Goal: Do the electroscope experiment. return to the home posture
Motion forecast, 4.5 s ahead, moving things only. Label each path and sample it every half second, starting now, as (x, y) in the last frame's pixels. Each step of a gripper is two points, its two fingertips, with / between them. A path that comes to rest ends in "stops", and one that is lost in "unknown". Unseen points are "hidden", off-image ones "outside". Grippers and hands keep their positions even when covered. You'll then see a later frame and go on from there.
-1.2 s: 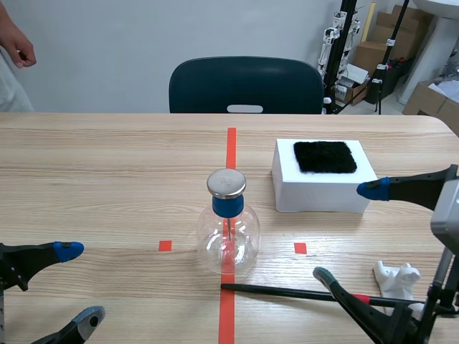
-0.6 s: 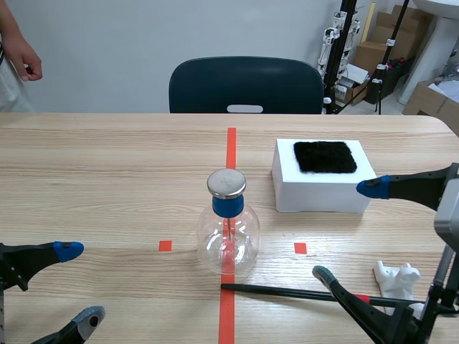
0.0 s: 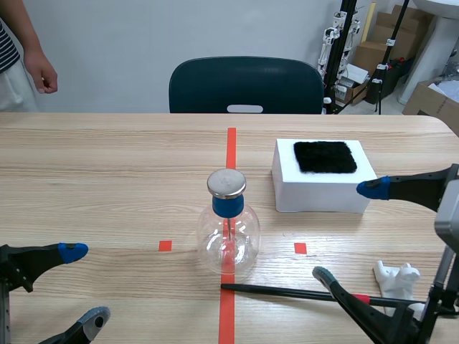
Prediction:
left gripper: (86, 249)/(107, 310) (25, 244)/(57, 312) (0, 225)/(53, 294) (10, 205)/(77, 277) (16, 199)/(87, 274) (12, 198)/(86, 271) (6, 198)/(83, 267) stops
right gripper: (358, 188)/(316, 270) (430, 199)/(372, 274) (458, 200)/(406, 281) (455, 202)/(397, 296) (437, 221)/(378, 328) (424, 226)/(372, 343) (420, 217)/(371, 342) (419, 214)/(371, 341) stops

